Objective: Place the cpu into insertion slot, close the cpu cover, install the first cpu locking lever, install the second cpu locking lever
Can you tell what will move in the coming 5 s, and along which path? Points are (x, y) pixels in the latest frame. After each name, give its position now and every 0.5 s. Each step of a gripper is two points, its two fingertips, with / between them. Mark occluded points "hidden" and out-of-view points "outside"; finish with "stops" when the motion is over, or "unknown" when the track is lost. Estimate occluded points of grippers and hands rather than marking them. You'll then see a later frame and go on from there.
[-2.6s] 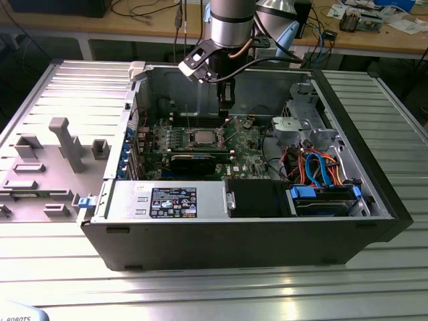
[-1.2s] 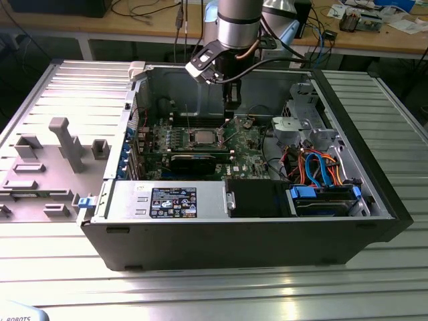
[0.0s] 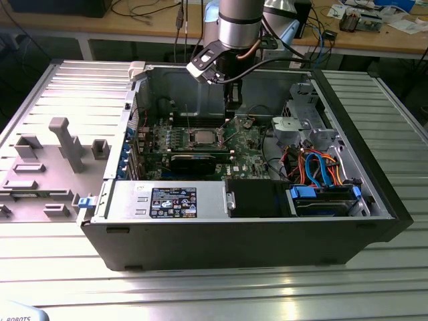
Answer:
gripper: (229, 117)/(229, 117) (230, 117)/(230, 117) (235, 117)/(235, 117) (235, 117)/(235, 117) (235, 117)/(235, 117) (235, 117)/(235, 117) (235, 117)/(235, 117) (235, 117)/(235, 117) (235, 117)/(235, 117) (236, 117)/(236, 117) (239, 118)/(239, 117)

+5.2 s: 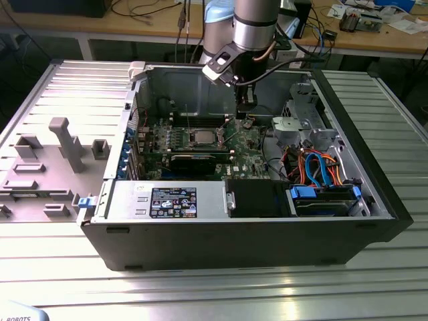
gripper: (240, 118)/(240, 118) (245, 119)/(245, 118) (247, 121)/(247, 121) (247, 125)/(247, 125) (245, 125)/(245, 125) stops

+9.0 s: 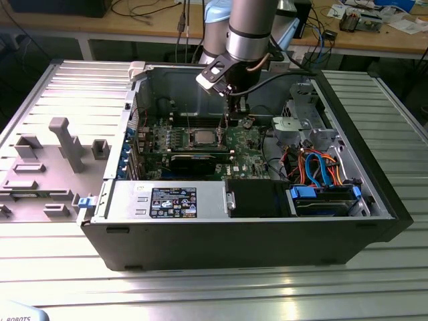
metal CPU socket cover: (223, 128) (222, 128) (222, 128) (221, 128) (221, 128) (213, 132) (206, 136) stops
gripper: (233, 125)/(233, 125) (231, 125)/(231, 125) (231, 125)/(231, 125) (231, 125)/(231, 125) (230, 125)/(229, 125) (227, 125)/(227, 125) stops

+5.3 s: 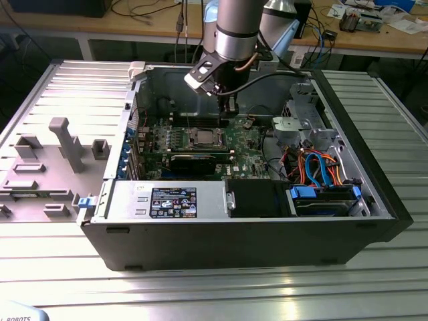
gripper: (223, 125)/(223, 125) (223, 125)/(223, 125) (222, 125)/(222, 125) (222, 125)/(222, 125) (222, 125)/(222, 125) (220, 125)/(220, 125) (218, 125)/(218, 125) (215, 125)/(214, 125) (212, 126)/(212, 126) stops

